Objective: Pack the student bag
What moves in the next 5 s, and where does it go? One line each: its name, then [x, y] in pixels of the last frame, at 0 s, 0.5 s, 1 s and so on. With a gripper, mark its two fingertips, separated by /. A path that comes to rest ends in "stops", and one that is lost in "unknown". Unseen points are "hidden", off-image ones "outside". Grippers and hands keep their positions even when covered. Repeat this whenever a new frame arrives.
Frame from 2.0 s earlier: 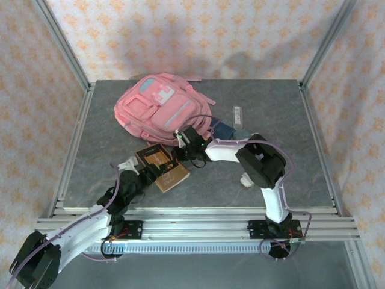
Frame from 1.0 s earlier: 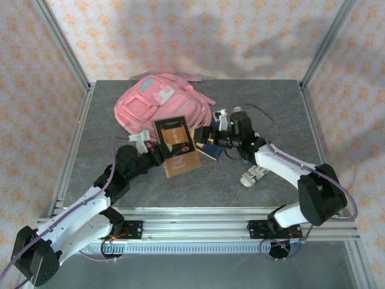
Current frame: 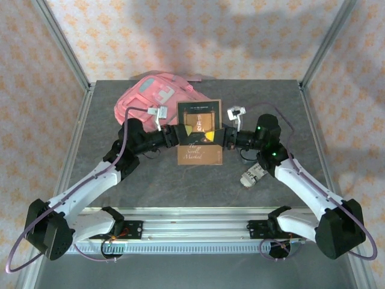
pink backpack: [163, 110] [163, 110] [163, 110] [162, 110] [161, 111] [160, 111] [161, 112] [163, 114] [164, 116] [163, 117] [148, 114]
brown and black book: [200, 132] [220, 128] [236, 125] [235, 127] [235, 128] [229, 130] [222, 131] hidden hidden hidden hidden
robot's left gripper: [188, 127]/[191, 128] [181, 115]/[195, 116] [179, 109]/[192, 113] [177, 114]/[190, 118] [176, 118]/[189, 122] [182, 120]/[182, 120] [167, 89]/[167, 89] [168, 88]/[168, 88] [169, 92]/[169, 92] [168, 95]/[168, 95] [154, 99]/[154, 99]
robot's right gripper: [207, 135]/[207, 134] [236, 123]/[237, 124] [240, 126]/[241, 127] [238, 127]/[239, 128] [238, 128]/[239, 129] [237, 130]/[238, 131] [219, 128]/[220, 129] [187, 112]/[188, 113] [155, 103]/[159, 110] [181, 116]/[189, 124] [202, 121]/[212, 126]

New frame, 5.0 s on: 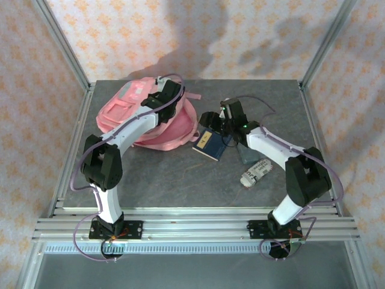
blue book with yellow label: [213, 140] [209, 142] [204, 159] [204, 163] [204, 163] [202, 160] [206, 160] [203, 146] [195, 157] [192, 165] [191, 162]
robot's left gripper: [154, 98]/[154, 98] [157, 108]/[168, 108] [169, 150]/[180, 150] [180, 156]/[191, 154] [191, 161]/[193, 161] [191, 159]/[191, 159] [196, 162]/[196, 162] [167, 134]/[180, 129] [173, 120]/[185, 122] [182, 135]/[187, 139] [186, 142]/[186, 142]
robot's right gripper: [202, 121]/[212, 126] [204, 141]/[211, 143] [196, 165]/[204, 167] [216, 153]/[226, 157] [212, 161]/[219, 165] [212, 157]/[216, 160] [209, 162]/[210, 163] [205, 145]/[206, 145] [196, 164]/[197, 163] [195, 168]/[195, 168] [196, 160]/[198, 159]

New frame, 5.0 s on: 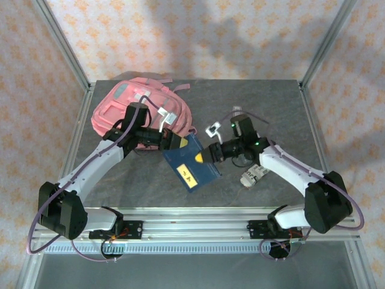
pink backpack: [141, 113] [141, 113] [141, 113] [141, 113] [141, 113] [141, 113] [141, 113] [143, 114] [157, 119] [164, 121] [165, 122]
blue book with yellow label: [191, 162] [185, 128] [185, 109] [194, 114] [204, 121] [215, 125] [226, 129] [224, 134] [200, 127] hidden hidden
robot's left gripper: [186, 141]/[186, 142] [163, 114]/[163, 114] [160, 107]/[160, 107] [167, 113]/[166, 108] [150, 112]/[161, 102] [156, 110]/[173, 109] [160, 117]/[170, 118] [165, 116]/[165, 116] [162, 95]/[162, 95] stops
robot's right gripper: [196, 159]/[198, 158] [220, 127]/[228, 131] [203, 124]/[207, 126] [188, 108]/[188, 109] [215, 123]/[216, 123] [230, 128]/[231, 129] [229, 130]/[230, 131] [226, 133]/[227, 134] [206, 131]/[207, 132] [170, 118]/[171, 119] [167, 119]/[172, 125]

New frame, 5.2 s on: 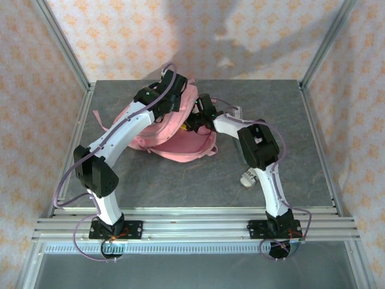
pink backpack: [165, 123] [167, 121] [168, 120] [171, 115] [170, 118] [170, 118] [170, 118] [172, 113] stops
robot's left gripper: [166, 97]/[166, 97] [167, 98]/[167, 98] [174, 105]/[174, 105] [180, 95]/[182, 93] [153, 126]/[167, 117] [141, 160]/[152, 147] [150, 147]/[154, 142] [153, 130]/[153, 130] stops
robot's right gripper: [175, 121]/[178, 125] [169, 116]/[169, 116] [201, 134]/[205, 137] [195, 156]/[201, 156] [183, 165]/[189, 165] [181, 164]/[187, 163] [182, 164]/[189, 163] [179, 162]/[187, 160] [170, 145]/[179, 143] [173, 139]/[174, 139] [191, 143]/[191, 143]

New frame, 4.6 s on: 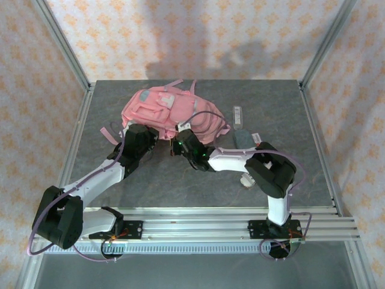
pink backpack: [174, 114] [173, 115] [173, 117] [174, 118] [174, 119] [175, 119] [175, 119] [176, 119] [179, 119] [181, 125] [180, 126]
robot's left gripper: [156, 131]/[156, 131] [154, 131]/[154, 131] [149, 130]/[149, 130] [146, 139]/[157, 131] [160, 157]/[170, 148] [171, 152]/[171, 152] [173, 151]/[173, 151] [174, 151]/[174, 151] [172, 148]/[172, 148] [139, 134]/[148, 127] [152, 163]/[162, 155]
robot's right gripper: [174, 139]/[174, 139] [196, 145]/[196, 145] [198, 154]/[198, 154] [179, 164]/[179, 164] [179, 165]/[179, 165] [179, 166]/[183, 165] [180, 163]/[184, 162] [189, 160]/[189, 160] [202, 162]/[202, 162] [166, 168]/[166, 168] [164, 169]/[164, 169]

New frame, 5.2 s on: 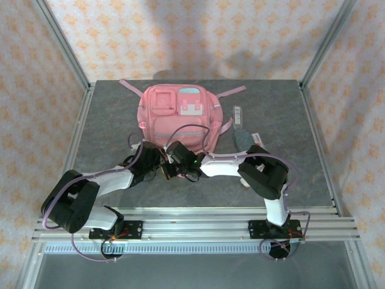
pink backpack: [180, 126] [181, 126] [186, 124] [189, 122] [190, 121] [189, 121] [185, 121] [181, 120] [181, 119] [180, 119] [187, 120]
small clear plastic case: [238, 117] [238, 117] [240, 118] [244, 120] [245, 120] stops
robot's left gripper: [161, 156]/[161, 156] [160, 153]/[160, 153] [152, 142]/[152, 142] [144, 146]/[154, 138] [163, 156]/[170, 150] [161, 151]/[161, 151] [144, 139]/[151, 133] [157, 159]/[167, 151] [168, 151]/[168, 151] [164, 148]/[164, 148] [154, 137]/[154, 137]
robot's right gripper: [164, 169]/[164, 169] [196, 161]/[196, 161] [196, 163]/[196, 163] [177, 166]/[177, 166] [178, 166]/[178, 166] [196, 161]/[196, 161] [178, 161]/[178, 161] [173, 163]/[173, 163] [180, 160]/[180, 160] [196, 154]/[196, 154] [175, 159]/[175, 159]

